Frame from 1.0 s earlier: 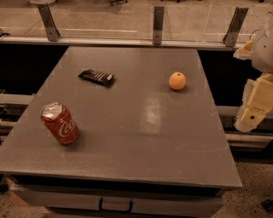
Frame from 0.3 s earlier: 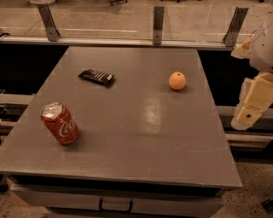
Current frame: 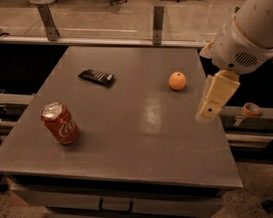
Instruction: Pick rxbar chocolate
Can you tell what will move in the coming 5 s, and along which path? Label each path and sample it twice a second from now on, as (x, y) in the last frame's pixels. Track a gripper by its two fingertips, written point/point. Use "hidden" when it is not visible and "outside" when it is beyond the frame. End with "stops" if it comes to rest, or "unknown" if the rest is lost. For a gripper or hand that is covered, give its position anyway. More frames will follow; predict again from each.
black rxbar chocolate bar: (96, 77) (96, 77) (96, 77) (96, 77) (96, 77) (96, 77) (96, 77) (96, 79) (101, 76) (93, 60) (85, 44)
robot gripper: (201, 120)/(200, 54) (153, 106)/(158, 46) (127, 97)/(138, 42) (108, 96)/(123, 45) (85, 92)/(102, 46) (80, 91)/(98, 51) (79, 91)/(96, 57) (83, 87)/(94, 67) (90, 78)/(95, 69) (81, 61)/(86, 51) (72, 44)/(77, 32)

